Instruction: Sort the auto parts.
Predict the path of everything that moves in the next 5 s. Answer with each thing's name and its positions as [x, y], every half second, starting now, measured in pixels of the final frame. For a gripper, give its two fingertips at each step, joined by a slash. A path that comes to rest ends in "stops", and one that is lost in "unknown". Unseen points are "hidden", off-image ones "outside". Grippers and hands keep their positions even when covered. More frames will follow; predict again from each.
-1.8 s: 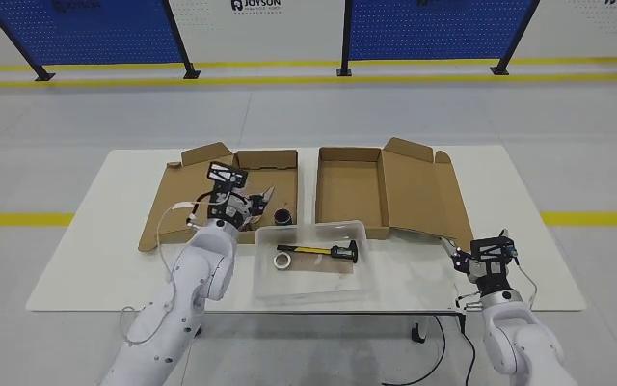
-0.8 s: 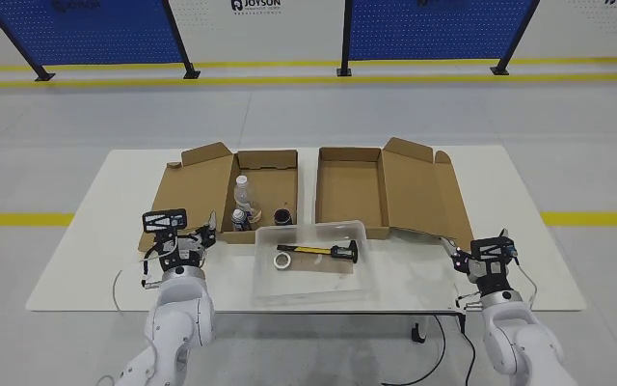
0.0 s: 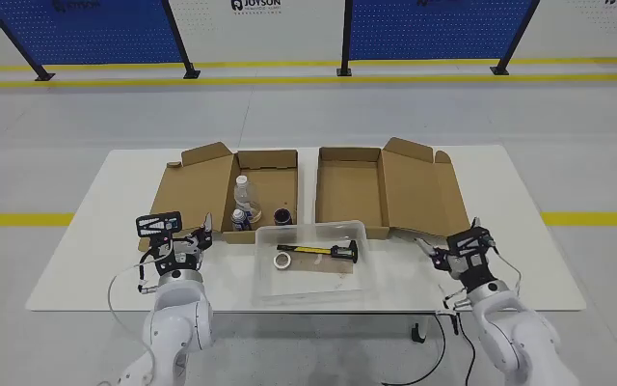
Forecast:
robot's right gripper: [422, 236]/[482, 219] [372, 228]/[425, 210] [331, 216]/[380, 209] [330, 210]/[379, 203] [317, 222]/[367, 210] [294, 234]/[344, 217] [285, 248]/[331, 229] [289, 254]/[312, 244] [287, 258]/[306, 249] [291, 260]/[303, 254] [294, 254]/[294, 254]

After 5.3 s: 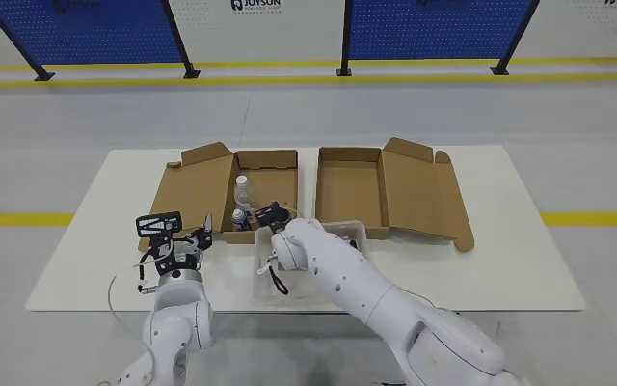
white tape roll: hidden [294, 245] [296, 244] [318, 226] [345, 203] [367, 189] [369, 203] [371, 215] stops
robot's right gripper: [291, 247]/[292, 246] [296, 245]/[297, 245] [301, 246]/[301, 247] [297, 243]/[298, 243] [339, 191]/[340, 191] [378, 190]/[379, 190] [377, 205]/[378, 205] [372, 206]/[384, 208] [351, 181]/[373, 183] [306, 230]/[344, 217] [302, 261]/[343, 242]

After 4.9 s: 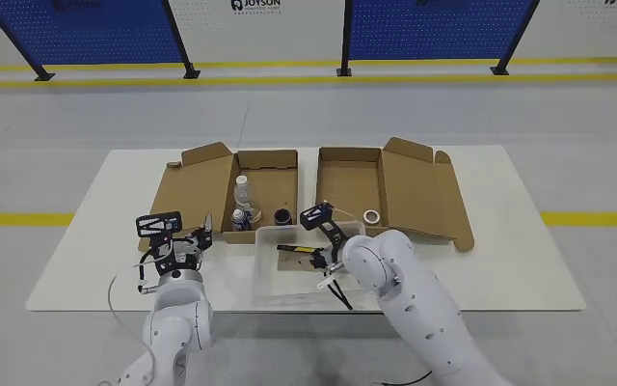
black and yellow caliper: [322, 251] [322, 251] [322, 251] [322, 251] [322, 251] [319, 252] [308, 262] [307, 263] [307, 263] [305, 265] [302, 266]
clear plastic bin: [313, 262] [313, 262] [313, 262] [313, 262] [313, 262] [312, 263] [295, 268] stops
robot's right gripper: [302, 259]/[342, 240] [303, 265]/[342, 242] [307, 268]/[347, 245] [303, 270]/[337, 250] [304, 267]/[339, 248] [308, 267]/[339, 250] [299, 276]/[326, 261] [305, 280]/[338, 255] [316, 281]/[341, 254] [318, 277]/[333, 260] [306, 279]/[323, 261]

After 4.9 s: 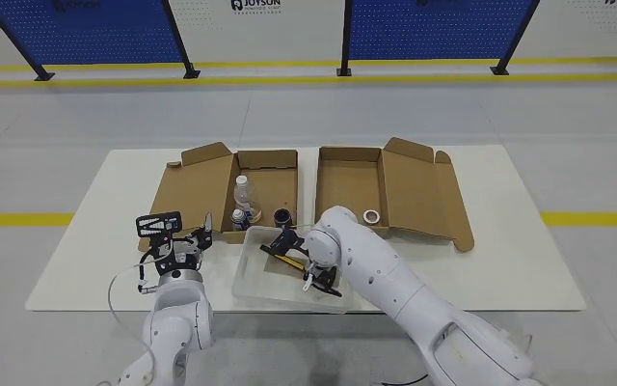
black and yellow caliper: [302, 266] [301, 266] [301, 266] [294, 261] [286, 253] [281, 237] [280, 235] [292, 222] [342, 180] [362, 177] [354, 188]
robot's right gripper: [306, 283]/[323, 264] [308, 277]/[323, 258] [312, 274]/[319, 265] [305, 268]/[313, 259] [298, 266]/[307, 258] [288, 251]/[298, 246] [282, 252]/[289, 250] [290, 237]/[297, 236] [341, 189]/[351, 192] [364, 187]/[374, 191] [349, 200]/[359, 204]

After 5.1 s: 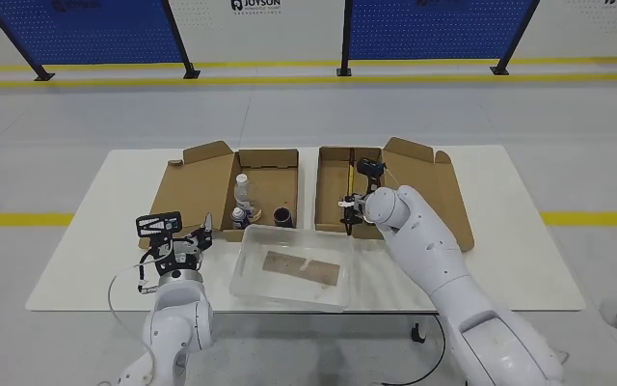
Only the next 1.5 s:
robot's right gripper: [347, 201]/[361, 205] [328, 184]/[369, 198] [355, 168]/[387, 190] [387, 186]/[412, 213]

